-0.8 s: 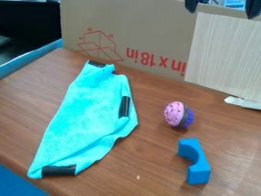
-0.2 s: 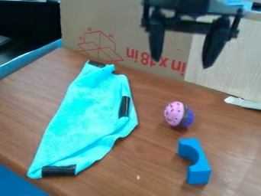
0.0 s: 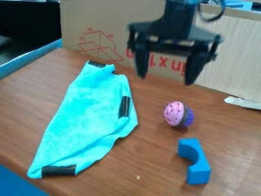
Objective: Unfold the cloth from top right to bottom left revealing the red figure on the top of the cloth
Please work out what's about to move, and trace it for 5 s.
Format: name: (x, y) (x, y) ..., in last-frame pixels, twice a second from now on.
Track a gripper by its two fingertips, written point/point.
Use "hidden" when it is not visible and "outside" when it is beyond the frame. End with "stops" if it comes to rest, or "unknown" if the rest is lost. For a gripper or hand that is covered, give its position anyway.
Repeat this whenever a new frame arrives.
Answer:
turquoise cloth with black tape: (86, 122) (86, 122) (86, 122) (86, 122) (86, 122) (86, 122) (86, 122) (85, 120) (83, 117) (80, 114) (66, 113)
black robot gripper: (142, 78)/(188, 85) (128, 87)/(167, 91) (118, 95)/(152, 98) (113, 101)/(145, 105) (107, 107)/(139, 112) (108, 110)/(131, 114) (113, 111)/(122, 113) (100, 103)/(104, 103) (75, 88)/(79, 88) (48, 76)/(52, 76) (13, 77)/(17, 77)

